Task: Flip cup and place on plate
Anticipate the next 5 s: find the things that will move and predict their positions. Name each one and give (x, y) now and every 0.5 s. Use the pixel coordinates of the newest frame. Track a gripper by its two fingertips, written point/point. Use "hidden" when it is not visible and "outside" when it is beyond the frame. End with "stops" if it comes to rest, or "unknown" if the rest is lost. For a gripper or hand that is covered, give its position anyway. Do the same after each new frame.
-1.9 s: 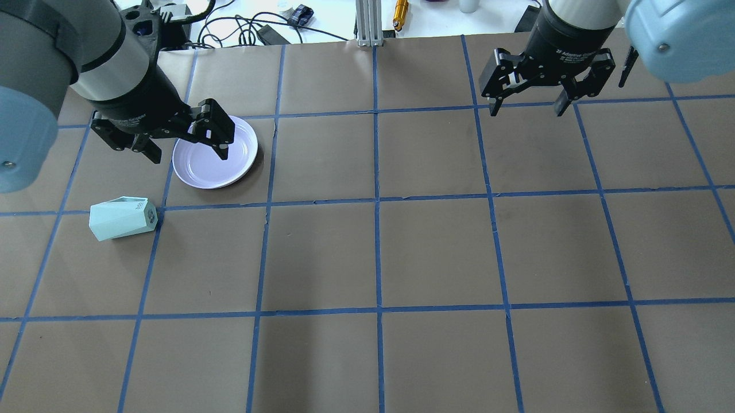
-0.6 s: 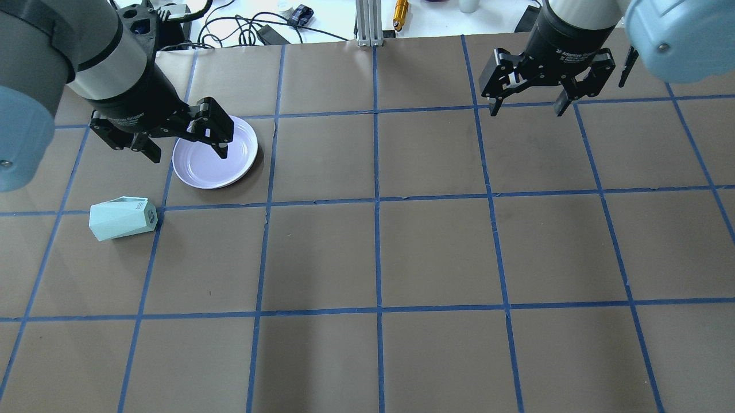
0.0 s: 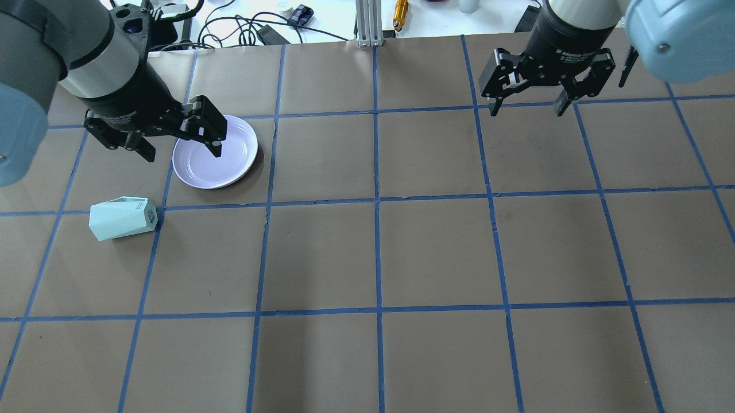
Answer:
mint green faceted cup: (123, 218) (123, 218) (123, 218) (123, 218) (123, 218) (123, 218) (123, 218) (123, 218) (124, 218) (119, 217) (113, 204)
robot's left gripper: (156, 157)/(217, 152) (106, 161)/(158, 149) (79, 174)/(120, 160) (69, 188)/(97, 176) (68, 197)/(87, 186) (79, 214)/(89, 201) (96, 224)/(99, 208) (111, 225)/(109, 209) (116, 221)/(115, 214) (114, 217)/(114, 214) (107, 202)/(107, 201)

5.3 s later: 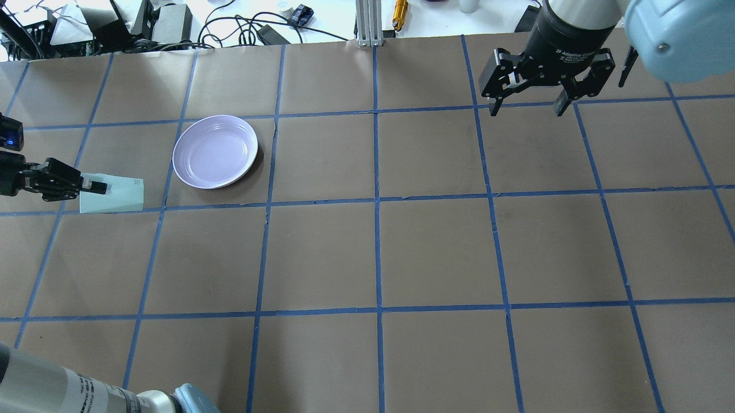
mint green faceted cup: (110, 194) (118, 180) (130, 178) (151, 165) (171, 151) (185, 139) (201, 141) (205, 145) stops
robot's left gripper: (107, 191)/(107, 189) (119, 174)/(120, 173) (138, 173)/(139, 172) (165, 160)/(167, 160) (184, 152)/(186, 152) (196, 143)/(198, 144) (211, 145)/(213, 146) (214, 149)/(217, 151) (203, 143)/(226, 156) (192, 130)/(225, 147) (170, 125)/(213, 139)

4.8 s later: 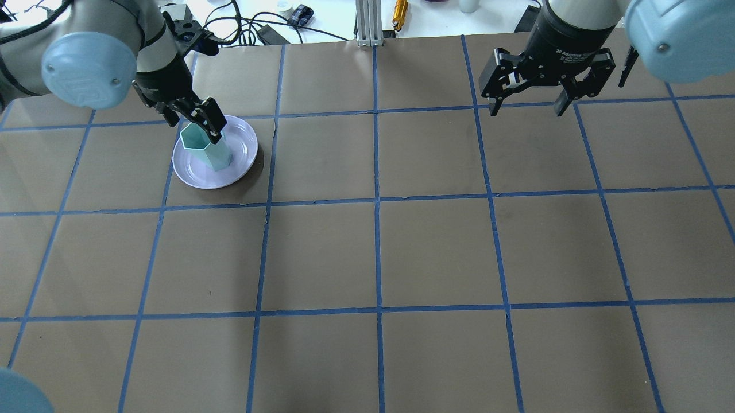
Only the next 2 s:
robot's left gripper: (177, 125)/(216, 140) (162, 132)/(210, 142) (163, 154)/(218, 159) (164, 165)/(223, 163) (165, 158)/(225, 155)

